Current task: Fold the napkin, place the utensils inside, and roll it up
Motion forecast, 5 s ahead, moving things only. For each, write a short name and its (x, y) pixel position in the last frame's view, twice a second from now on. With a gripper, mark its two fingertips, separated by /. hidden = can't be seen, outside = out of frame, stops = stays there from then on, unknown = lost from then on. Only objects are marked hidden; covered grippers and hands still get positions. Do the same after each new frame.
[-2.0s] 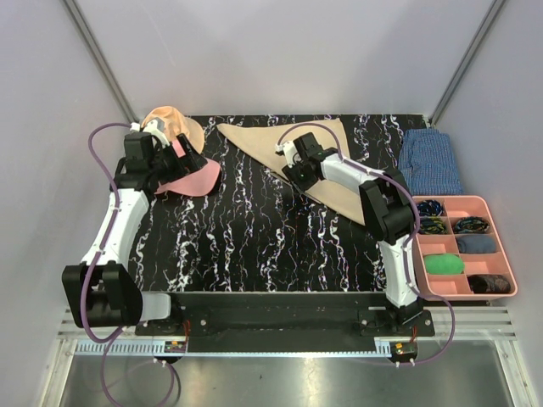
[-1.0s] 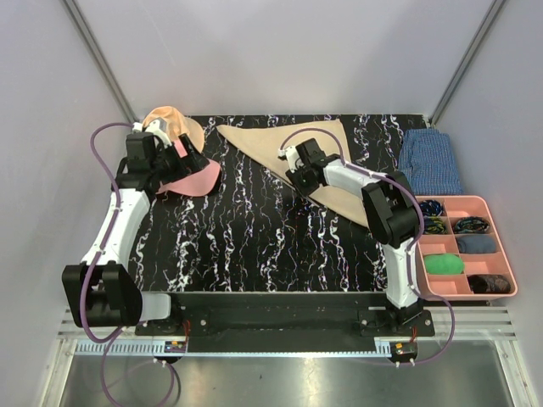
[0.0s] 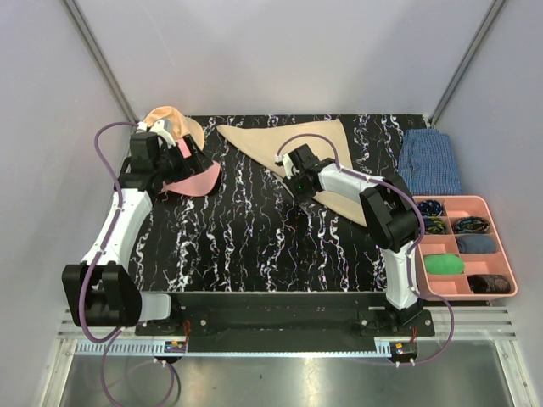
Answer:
robot's left gripper: (188, 171)/(211, 162) (190, 171)/(213, 162) (190, 171)/(213, 162) (193, 172)/(217, 163) (203, 176)/(226, 168) stops
robot's right gripper: (298, 202)/(298, 202) (305, 203)/(305, 203) (306, 201)/(306, 201) (306, 201)/(307, 200) (299, 196)/(303, 193) (298, 197)/(301, 195) (298, 195)/(298, 195) (297, 180)/(297, 180) (292, 187)/(294, 185) (292, 193)/(296, 189) (293, 190)/(293, 190)

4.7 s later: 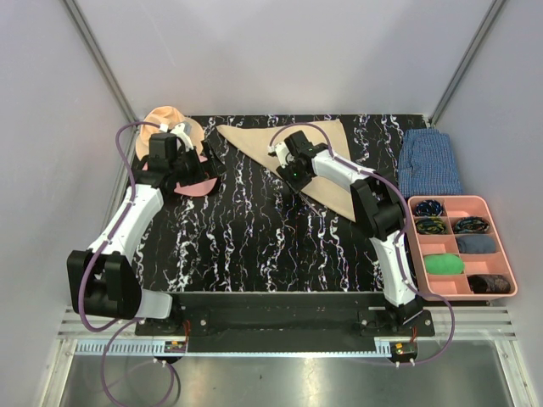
slim metal knife: (300, 195) (300, 194) (300, 194) (300, 194) (300, 195) (290, 206) (277, 223) (276, 231) (279, 236) (279, 235) (282, 232)
robot's left gripper: (203, 176)/(227, 169) (204, 176)/(227, 169) (204, 176)/(227, 169) (204, 176)/(227, 169) (212, 180)/(235, 174) (223, 193)/(245, 186) (236, 210)/(255, 200) (241, 224)/(259, 213) (250, 218)/(267, 206) (250, 223)/(267, 214) (264, 226)/(279, 226)
robot's right gripper: (292, 192)/(296, 189) (293, 190)/(293, 190) (293, 174)/(293, 174) (286, 183)/(291, 178) (287, 196)/(293, 190) (292, 203)/(292, 203) (270, 217)/(270, 217) (273, 229)/(286, 222) (269, 243)/(282, 236) (263, 244)/(275, 237) (290, 224)/(308, 218)

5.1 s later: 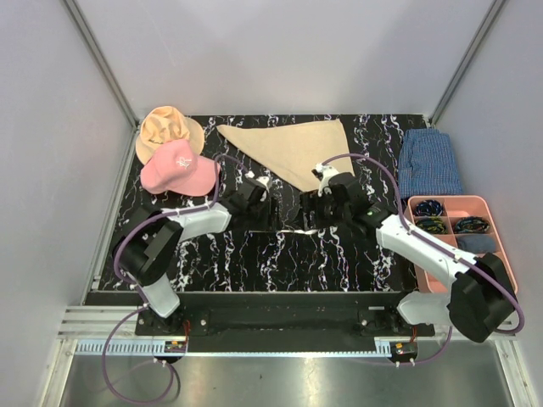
slim metal knife: (283, 231) (280, 227) (277, 225) (277, 225) (277, 220) (279, 201) (282, 181) (286, 173) (288, 169) stops
robot's left gripper: (265, 227)/(280, 228) (267, 232)/(281, 236) (269, 231)/(275, 233) (277, 232)/(277, 232) (277, 231)/(277, 231) (276, 208)/(276, 208) (283, 177)/(283, 177) (297, 162)/(297, 162) (299, 160)/(299, 160) (297, 169)/(297, 169) (297, 172)/(297, 172)
robot's right gripper: (294, 222)/(312, 217) (299, 219)/(318, 215) (299, 217)/(318, 212) (299, 217)/(318, 212) (300, 217)/(319, 211) (302, 216)/(321, 211) (302, 216)/(321, 211) (301, 219)/(320, 214) stops

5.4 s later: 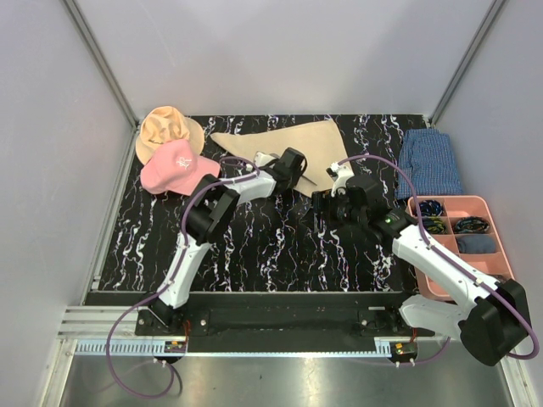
robot's left gripper: (297, 173)/(297, 173) (288, 171)/(298, 151) (219, 137)/(238, 119) (202, 175)/(229, 172) (200, 173)/(227, 172) (200, 174)/(227, 172) (200, 174)/(227, 172) (200, 174)/(227, 172) (202, 174)/(229, 173) stops
robot's right gripper: (301, 221)/(319, 216) (304, 222)/(323, 217) (323, 209)/(345, 214) (363, 205)/(381, 218) (367, 221)/(381, 231) (368, 223)/(381, 231) (370, 217)/(377, 222) (372, 220)/(373, 220) (376, 223)/(376, 223) (379, 218)/(379, 218) (346, 190)/(346, 190)

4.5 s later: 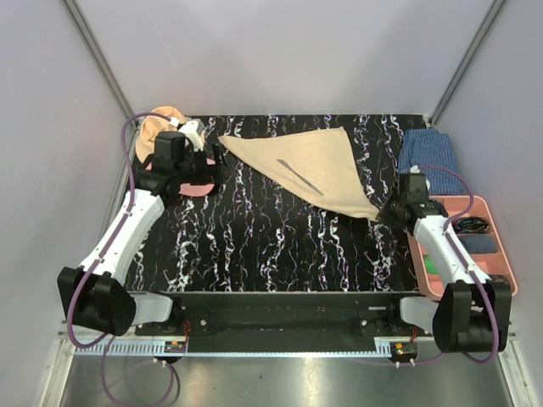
beige cloth napkin: (311, 169) (307, 165) (303, 162) (301, 160) (300, 160) (300, 160) (300, 160) (300, 160) (300, 160) (302, 165) (304, 172)
slim metal knife: (300, 177) (300, 177) (300, 177) (300, 177) (300, 177) (300, 177) (300, 177) (300, 177) (300, 177) (302, 182) (304, 189)
robot's right gripper: (379, 217)/(379, 217) (346, 190)/(346, 190) (303, 167)/(303, 167) (286, 163)/(286, 163) (277, 168)/(277, 168) (264, 157)/(279, 161) (281, 179)/(297, 183) (315, 217)/(326, 221) (315, 213)/(322, 217) (312, 201)/(317, 205) (315, 203)/(315, 203)

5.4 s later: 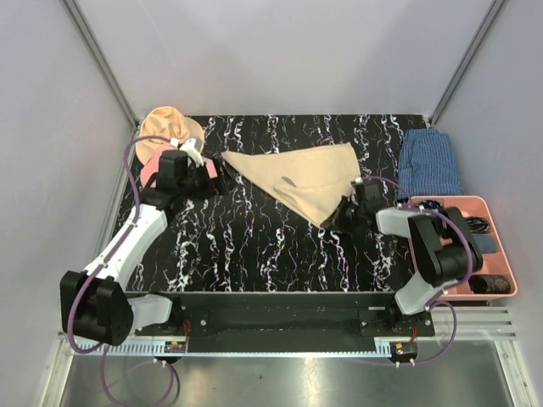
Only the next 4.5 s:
beige cloth napkin: (306, 178) (318, 205) (321, 210) (321, 210) (325, 211) (331, 213) (337, 214) stops
slim metal knife: (306, 195) (315, 224) (316, 230) (316, 230) hidden hidden hidden hidden hidden hidden
robot's left gripper: (213, 189)/(236, 183) (215, 213)/(232, 200) (228, 206)/(238, 194) (232, 196)/(238, 187) (236, 193)/(236, 193) (287, 195)/(287, 195) (320, 237)/(320, 237) (338, 247)/(338, 247) (344, 254)/(344, 254) (343, 252)/(358, 270)
robot's right gripper: (322, 226)/(322, 226) (339, 260)/(339, 260) (336, 256)/(348, 265) (335, 249)/(348, 258) (335, 249)/(348, 257) (335, 217)/(351, 224) (338, 210)/(356, 216) (339, 212)/(357, 218) (342, 214)/(360, 221) (349, 221)/(368, 231)

